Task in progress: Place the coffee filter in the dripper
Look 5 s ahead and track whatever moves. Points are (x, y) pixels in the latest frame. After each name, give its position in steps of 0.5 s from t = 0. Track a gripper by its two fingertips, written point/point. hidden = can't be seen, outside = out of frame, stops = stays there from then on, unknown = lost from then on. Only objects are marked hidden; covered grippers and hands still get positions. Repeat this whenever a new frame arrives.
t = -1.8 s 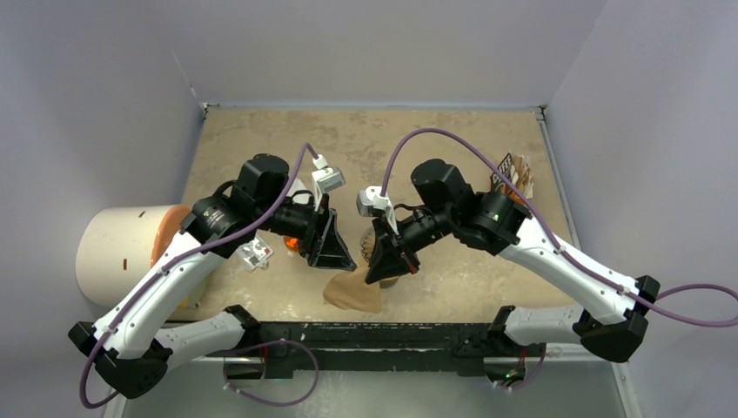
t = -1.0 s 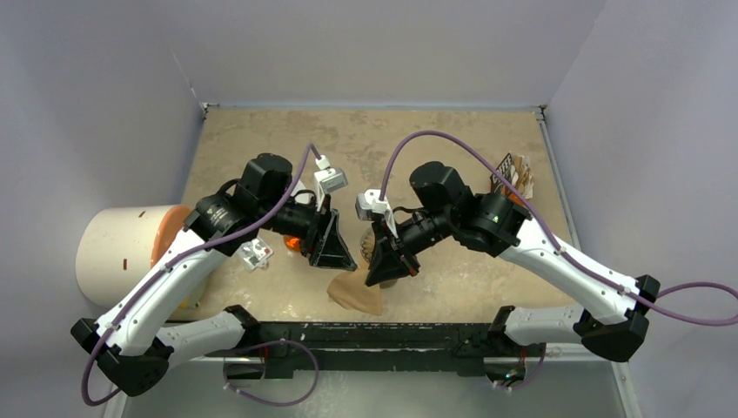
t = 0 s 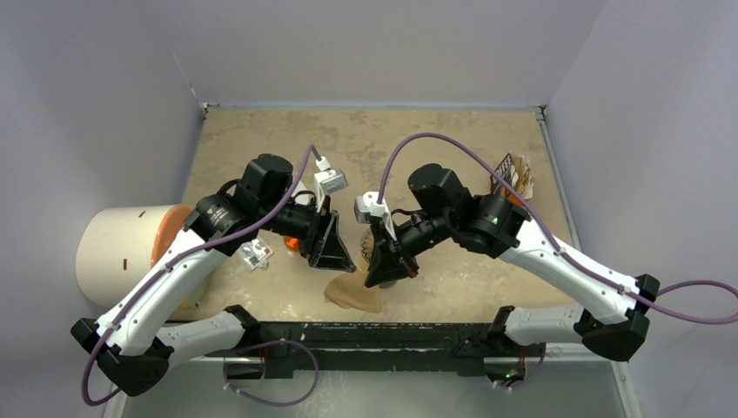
brown paper coffee filter: (355, 291) (351, 287) (349, 285) (349, 280) (347, 280) (343, 264) (345, 237) (354, 220) (351, 213) (352, 211) (358, 215)
robot's left gripper: (348, 252)/(355, 266) (349, 256)/(354, 271) (348, 260)/(352, 274) (348, 273)/(349, 279) (349, 277)/(349, 278) (346, 266)/(346, 266) (347, 240)/(348, 241) (356, 222)/(357, 223) (354, 213)/(355, 214) stops
robot's right gripper: (365, 283)/(365, 283) (363, 277)/(363, 277) (364, 275)/(364, 275) (362, 268)/(362, 268) (362, 267)/(362, 267) (374, 264)/(377, 243) (377, 233)/(395, 216) (375, 203)/(393, 199) (359, 196)/(372, 196) (357, 195)/(366, 196) (368, 202)/(370, 202)

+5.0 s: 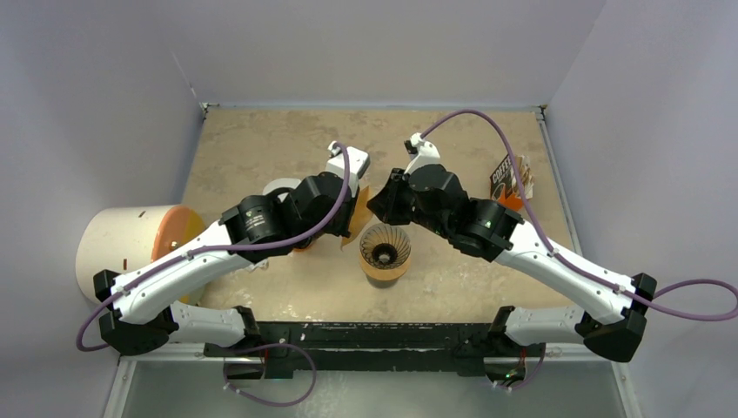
brown paper coffee filter: (359, 215) (372, 220) (385, 234) (386, 244) stops
robot's left gripper: (352, 209)/(353, 210) (360, 213)/(361, 214) (375, 227)/(376, 228) (372, 240)/(374, 241) (372, 244)/(373, 244) (371, 246)/(372, 246) (372, 246)/(373, 247) (372, 247)/(373, 247) (373, 246)/(374, 247) (364, 239)/(374, 244) (342, 224)/(355, 229)
robot's right gripper: (369, 202)/(370, 202) (384, 205)/(384, 205) (398, 220)/(398, 220) (400, 233)/(400, 233) (401, 239)/(401, 239) (397, 233)/(400, 233) (392, 227)/(392, 227) (383, 242)/(383, 242) (387, 243)/(387, 243) (387, 246)/(387, 246) (381, 242)/(381, 242)

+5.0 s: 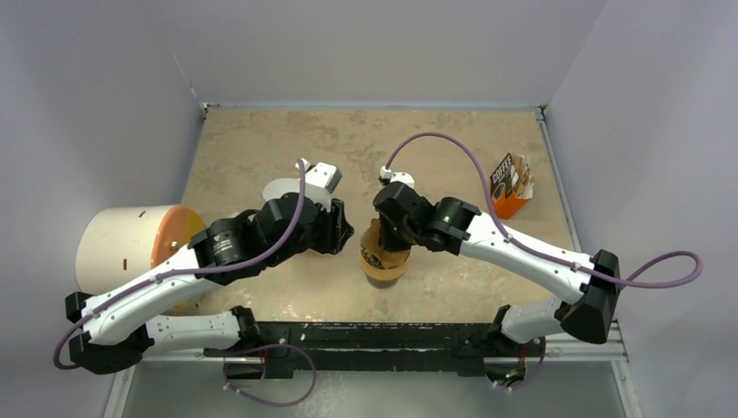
robot's left gripper: (340, 224)/(353, 229) (322, 225)/(334, 231) (317, 225)/(330, 231) (313, 224)/(326, 231) (311, 223)/(324, 231) (311, 223)/(325, 231) (311, 223)/(324, 231) (311, 224)/(324, 231) (309, 224)/(322, 231) (304, 225)/(317, 233) (302, 229)/(314, 237)

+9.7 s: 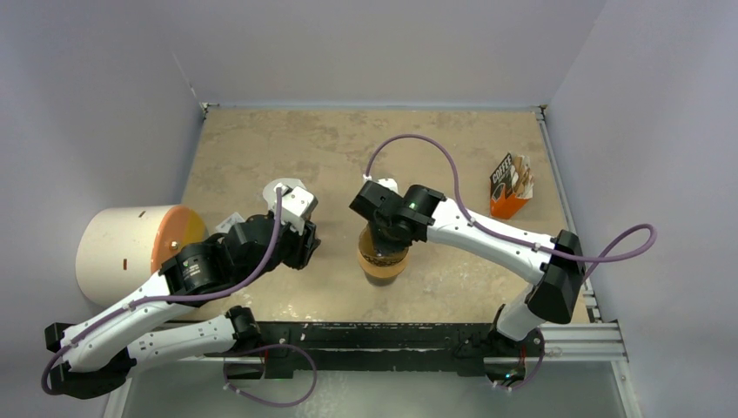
robot's left gripper: (307, 231)/(319, 239) (307, 231)/(319, 239) (307, 231)/(319, 240) (307, 231)/(319, 240) (307, 231)/(319, 240) (307, 231)/(319, 240) (307, 231)/(321, 240) (308, 229)/(327, 241) (306, 226)/(333, 244) stops
robot's right gripper: (383, 252)/(383, 252) (380, 252)/(383, 252) (375, 253)/(387, 250) (374, 251)/(388, 248) (379, 248)/(379, 248) (378, 241)/(378, 241) (384, 234)/(384, 234) (407, 222)/(407, 222) (437, 256)/(437, 256) (418, 289)/(418, 289) (398, 299)/(398, 299)

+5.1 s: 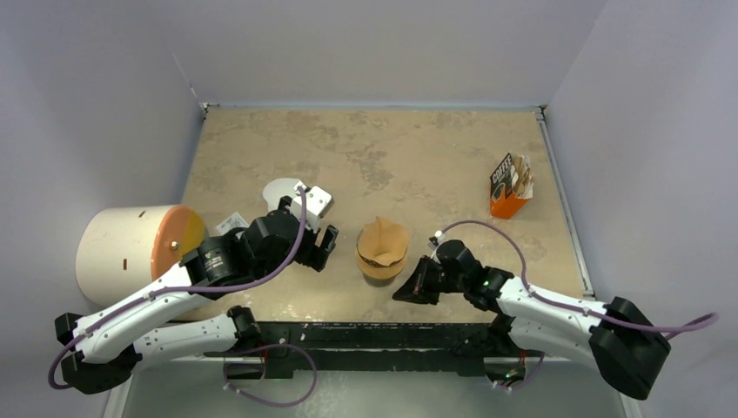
brown paper coffee filter: (383, 242) (383, 242) (382, 239) (374, 225) (364, 200) (360, 183) stops
glass dripper with wooden collar: (381, 256) (381, 256) (381, 254) (373, 240) (364, 216) (360, 200) stops
robot's left gripper: (307, 225)/(334, 243) (308, 225)/(334, 243) (307, 224)/(333, 243) (303, 223)/(332, 243) (301, 222)/(331, 242) (299, 220)/(329, 239) (297, 218)/(328, 237) (296, 218)/(328, 236) (297, 217)/(329, 236) (295, 207)/(331, 225) (266, 165)/(308, 172)
robot's right gripper: (394, 296)/(394, 296) (379, 287)/(379, 287) (374, 279)/(374, 279) (364, 267)/(364, 267) (353, 242)/(353, 242) (353, 217)/(353, 217) (359, 219)/(359, 219) (372, 222)/(372, 222) (400, 211)/(402, 212) (433, 187)/(467, 194) (476, 163)/(514, 176)

